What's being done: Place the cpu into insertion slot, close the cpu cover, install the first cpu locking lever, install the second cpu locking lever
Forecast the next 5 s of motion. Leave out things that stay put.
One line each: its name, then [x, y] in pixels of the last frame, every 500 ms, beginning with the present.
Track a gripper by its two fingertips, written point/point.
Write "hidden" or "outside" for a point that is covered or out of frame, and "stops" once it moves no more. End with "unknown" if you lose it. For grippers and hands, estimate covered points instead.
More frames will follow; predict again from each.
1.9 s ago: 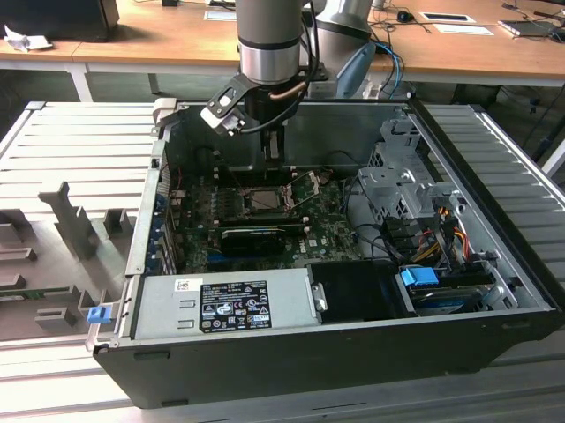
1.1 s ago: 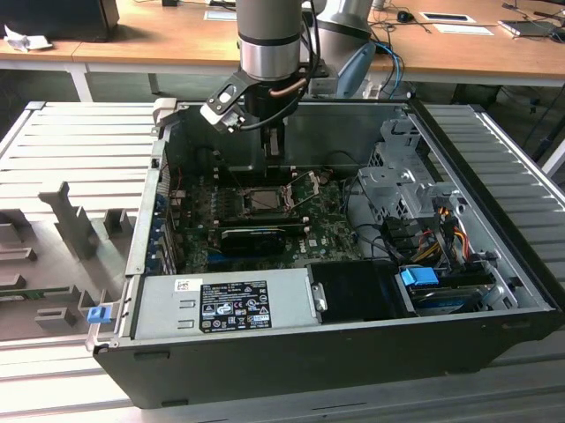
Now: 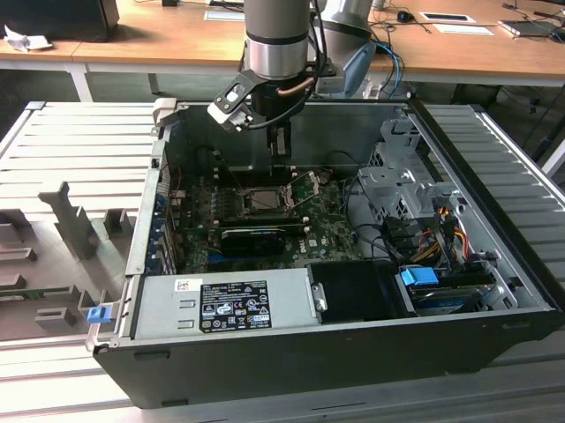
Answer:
gripper: [282, 184]/[282, 184] [285, 183]/[285, 183] [286, 183]/[286, 183] [287, 183]/[287, 183] [287, 183]/[287, 183] [288, 183]/[288, 182] [292, 182]/[292, 182] [298, 182]/[298, 182] [301, 182]/[301, 181] stops

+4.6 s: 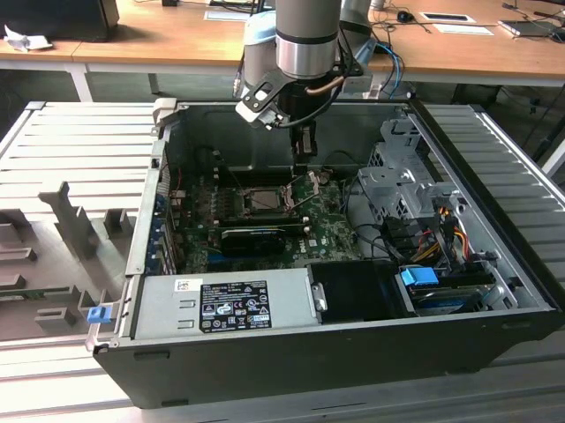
gripper: [305, 181]/[305, 181] [305, 182]/[305, 181] [309, 181]/[309, 181] [313, 181]/[313, 181] [321, 182]/[321, 181] [328, 183]/[328, 183] [332, 184]/[332, 184] [334, 188]/[333, 188] [333, 190]/[332, 190] [326, 191]/[326, 191] [321, 191]/[321, 191]

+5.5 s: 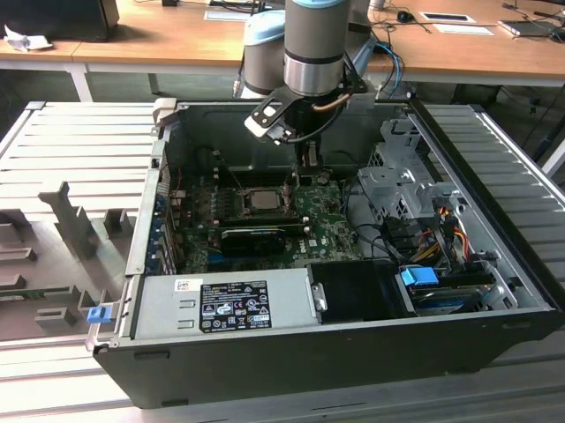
metal CPU socket cover: [290, 186] [273, 196] [266, 200] stops
gripper: [308, 192]/[308, 192] [295, 194]/[295, 194] [292, 198]/[291, 197] [283, 200]/[283, 200] [279, 200]/[279, 199] [273, 200]/[273, 200] [270, 201]/[270, 200] [268, 201]/[268, 200] [268, 199]/[268, 199] [268, 194]/[268, 194] [268, 185]/[268, 184]

